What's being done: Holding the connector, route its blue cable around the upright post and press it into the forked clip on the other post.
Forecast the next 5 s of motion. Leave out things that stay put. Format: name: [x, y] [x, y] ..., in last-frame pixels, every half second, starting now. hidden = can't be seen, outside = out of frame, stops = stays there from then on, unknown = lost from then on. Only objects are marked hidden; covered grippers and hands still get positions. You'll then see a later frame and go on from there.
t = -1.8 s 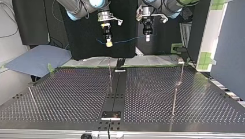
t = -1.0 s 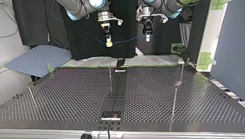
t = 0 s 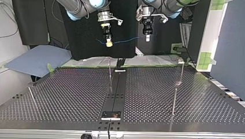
blue cable: [127, 41] [127, 41] [127, 41] [127, 40] [127, 40] [126, 39] [126, 40] [126, 43] [126, 45] [125, 50] [128, 59]
robot's left gripper: [147, 40] [147, 40] [147, 40] [147, 40] [148, 40] [146, 40] [143, 41] [142, 44] [147, 50] [154, 55] [165, 66]
robot's right gripper: [110, 44] [110, 44] [110, 44] [109, 44] [109, 44] [109, 43] [106, 39] [106, 43] [107, 45] [105, 52] [104, 60]

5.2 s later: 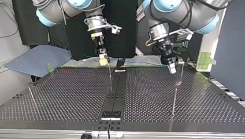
blue cable: [129, 62] [137, 65] [138, 76] [140, 82] [141, 86] [142, 89] [142, 88] [142, 88] [144, 87] [146, 85] [147, 83]
robot's left gripper: [173, 72] [190, 80] [193, 94] [211, 112] [211, 119] [201, 112] [195, 107] [188, 104] [183, 98] [183, 99] [180, 97]
robot's right gripper: [105, 62] [108, 64] [105, 75] [104, 79] [103, 84] [105, 85] [106, 85] [109, 82] [113, 75] [117, 68] [118, 62]

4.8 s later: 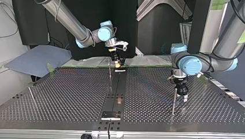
blue cable: [147, 84] [147, 83] [145, 82] [144, 80] [142, 79] [141, 79] [140, 78] stops
robot's right gripper: [118, 64] [118, 58] [117, 52] [113, 46] [110, 47] [106, 49] [104, 46] [101, 47] [97, 45] [96, 47] [97, 49]

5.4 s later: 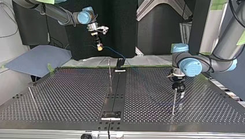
blue cable: [141, 78] [143, 79] [145, 79] [146, 80] stops
robot's left gripper: [179, 95] [185, 94] [191, 93] [193, 91] [195, 90] [194, 91] [193, 87] [192, 79] [199, 85] [207, 92] [184, 88]

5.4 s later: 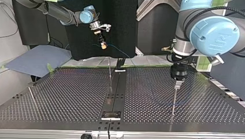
robot's left gripper: [177, 83] [182, 84] [189, 83] [188, 83] [170, 86] [155, 86] [152, 88] [151, 97] [152, 97] [154, 98] [153, 93]

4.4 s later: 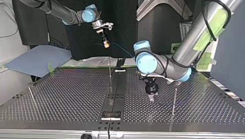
robot's left gripper: [154, 97] [153, 94] [152, 88] [148, 80] [147, 75] [144, 71] [143, 68] [138, 61] [131, 57] [127, 54] [125, 54]

